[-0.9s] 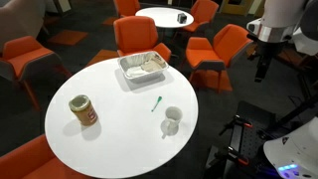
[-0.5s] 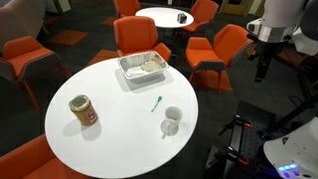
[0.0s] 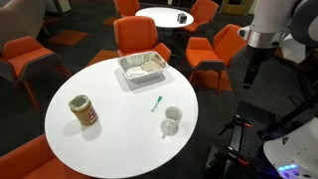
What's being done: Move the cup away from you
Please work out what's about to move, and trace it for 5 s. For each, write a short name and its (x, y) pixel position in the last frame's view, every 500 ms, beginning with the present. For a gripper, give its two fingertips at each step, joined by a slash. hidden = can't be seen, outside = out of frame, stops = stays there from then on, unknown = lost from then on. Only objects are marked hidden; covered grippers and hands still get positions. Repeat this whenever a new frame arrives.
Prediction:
white mug: (173, 118) (173, 118) (173, 118) (173, 118) (173, 118) (173, 119) (160, 119) (146, 120) (134, 120) stops
gripper: (251, 74)/(246, 87) (222, 90)/(215, 102) (201, 98)/(193, 109) (189, 104)/(180, 114) (183, 109)/(177, 117) (179, 112)/(177, 114) (170, 110)/(169, 112) (151, 111)/(149, 112) (140, 113)/(139, 114) (138, 107)/(131, 112) (159, 86)/(150, 96)

